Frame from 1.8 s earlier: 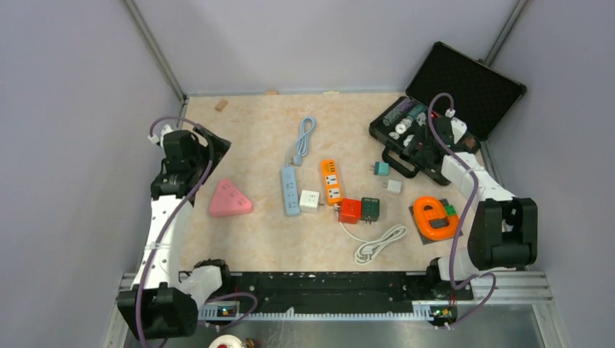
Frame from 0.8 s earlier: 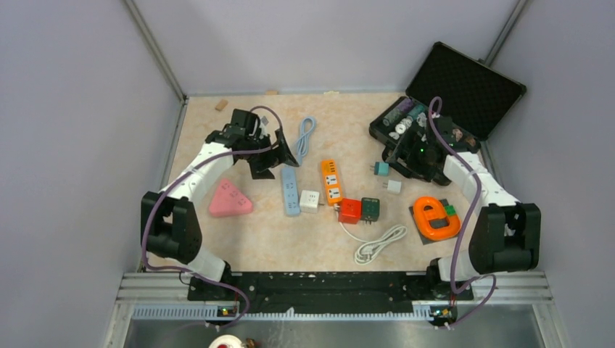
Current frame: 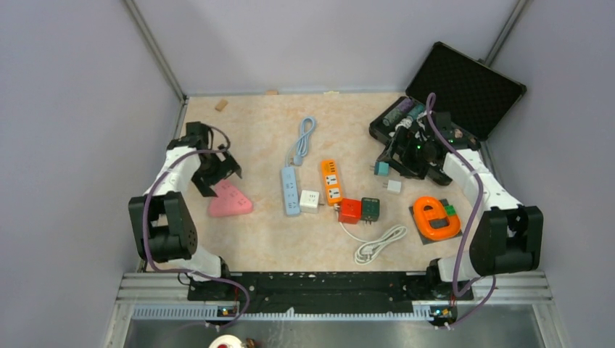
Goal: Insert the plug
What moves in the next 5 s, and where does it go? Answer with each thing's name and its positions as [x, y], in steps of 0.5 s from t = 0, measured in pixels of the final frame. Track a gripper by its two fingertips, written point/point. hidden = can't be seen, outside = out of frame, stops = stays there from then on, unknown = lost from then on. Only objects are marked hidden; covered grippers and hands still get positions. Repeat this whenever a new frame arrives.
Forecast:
pink triangular power strip: [229, 200] [229, 200] [228, 201] [228, 199] [230, 196] [232, 192] [233, 190] [234, 189] [238, 184] [247, 176] [271, 146]
robot's left gripper: [218, 194]/[240, 177] [220, 208]/[228, 181] [211, 208]/[221, 182] [208, 229]/[218, 202] [214, 210]/[224, 188] [222, 199]/[227, 190] [210, 208]/[224, 188] [218, 199]/[229, 181] [224, 187]/[230, 176] [234, 178]/[237, 172] [257, 150]/[260, 145]
robot's right gripper: [379, 160]/[400, 173] [371, 160]/[392, 171] [368, 160]/[388, 171] [367, 165]/[388, 175] [368, 165]/[388, 175] [367, 165]/[387, 176] [366, 166]/[386, 176] [366, 166]/[386, 176] [367, 167]/[388, 176] [366, 163]/[386, 173] [359, 148]/[375, 159]

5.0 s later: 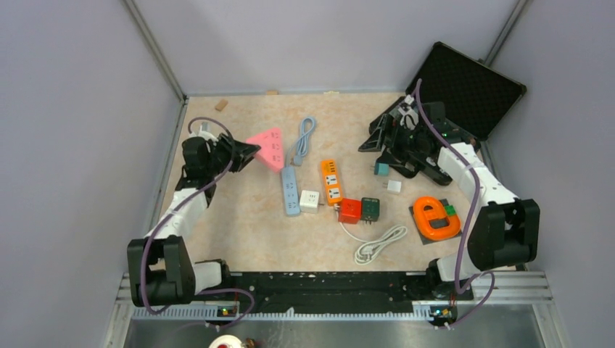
pink triangular power strip: [269, 148] [312, 119] [322, 114] [326, 113] [345, 119] [360, 138] [359, 150] [358, 147] [359, 135] [350, 124] [333, 131]
robot's left gripper: [256, 152]/[259, 147] [297, 124]/[299, 119] [312, 119]/[313, 115] [312, 116]/[312, 111] [303, 142]/[314, 128] [294, 162]/[312, 151] [303, 175]/[320, 162] [319, 154]/[327, 136] [351, 147]/[355, 131] [357, 141]/[359, 134] [322, 138]/[328, 137]
robot's right gripper: [359, 149]/[376, 160] [340, 130]/[348, 144] [326, 115]/[329, 128] [327, 115]/[328, 120] [345, 127]/[348, 131] [363, 149]/[366, 153] [363, 157]/[366, 161] [360, 152]/[362, 158] [362, 138]/[363, 144] [363, 133]/[365, 140] [363, 120]/[374, 128]

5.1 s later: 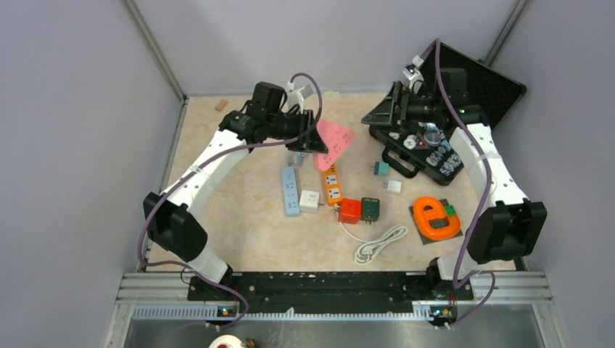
pink triangular power strip: [332, 142] [343, 163] [355, 160] [366, 133] [377, 106] [385, 98] [381, 102] [363, 116] [352, 125] [352, 123] [353, 120]
robot's left gripper: [321, 150]/[327, 150] [333, 176]/[338, 177] [331, 174]/[342, 175] [304, 131]/[327, 127] [345, 118]/[353, 101] [380, 94]/[381, 84] [379, 104]/[381, 97] [351, 118]/[353, 113] [349, 128]/[350, 124] [344, 133]/[345, 123] [348, 124]/[349, 120]
robot's right gripper: [362, 120]/[372, 127] [342, 149]/[346, 152] [339, 157]/[338, 157] [355, 118]/[356, 121] [387, 91]/[386, 97] [398, 83]/[396, 90] [394, 92]/[392, 105] [373, 112]/[375, 131] [362, 124]/[363, 128] [364, 120]/[364, 127] [365, 117]/[365, 124]

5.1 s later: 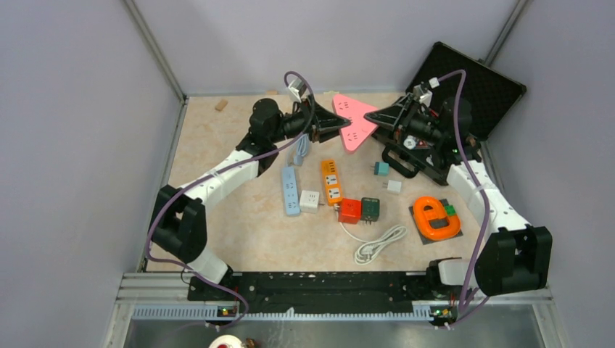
pink triangular power strip: [354, 119] [328, 141] [306, 161] [302, 171] [294, 177] [270, 189] [264, 180] [270, 164] [285, 159] [305, 162] [313, 172]
light blue power strip: [290, 190] [290, 190] [290, 190] [290, 190] [286, 190] [250, 180] stops
large white cube adapter: [309, 201] [309, 201] [309, 201] [309, 201] [309, 201] [309, 201] [309, 201] [303, 206] [296, 213] stops
robot's left gripper: [348, 125]/[349, 120] [316, 141]/[321, 136] [298, 165]/[305, 162] [293, 174]/[300, 172] [286, 178]/[293, 176] [265, 187]/[273, 185] [259, 179]/[267, 177] [249, 155]/[257, 153] [264, 158]/[272, 157] [298, 169]/[303, 166] [306, 180]/[310, 176]
robot's right gripper: [365, 117]/[366, 125] [358, 135]/[368, 148] [326, 171]/[332, 172] [345, 208]/[348, 207] [365, 206]/[368, 205] [346, 183]/[351, 181] [321, 187]/[326, 186] [300, 214]/[305, 211] [313, 184]/[326, 182] [331, 177]/[346, 180] [334, 171]/[348, 176]

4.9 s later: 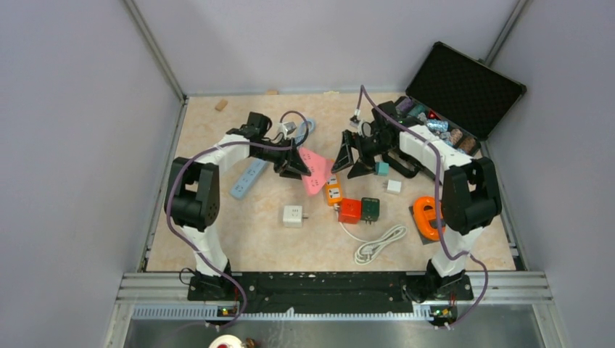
pink triangular power strip: [313, 169] [314, 182] [315, 174] [317, 173] [317, 171] [315, 170] [312, 176] [311, 180] [311, 185] stops
robot's left gripper: [306, 177]/[310, 173] [304, 188]/[308, 184] [306, 181]/[308, 177] [307, 179]/[310, 175] [307, 179]/[310, 175] [307, 178]/[311, 173] [301, 180]/[305, 177] [299, 182]/[300, 181] [298, 188]/[312, 174] [298, 191]/[309, 176] [305, 181]/[311, 169]
robot's right gripper: [333, 171]/[347, 176] [333, 174]/[346, 180] [326, 172]/[333, 179] [326, 168]/[335, 176] [329, 169]/[332, 173] [329, 167]/[333, 171] [327, 171]/[331, 175] [326, 175]/[329, 177] [325, 181]/[329, 183] [327, 184]/[331, 185] [329, 185]/[332, 187]

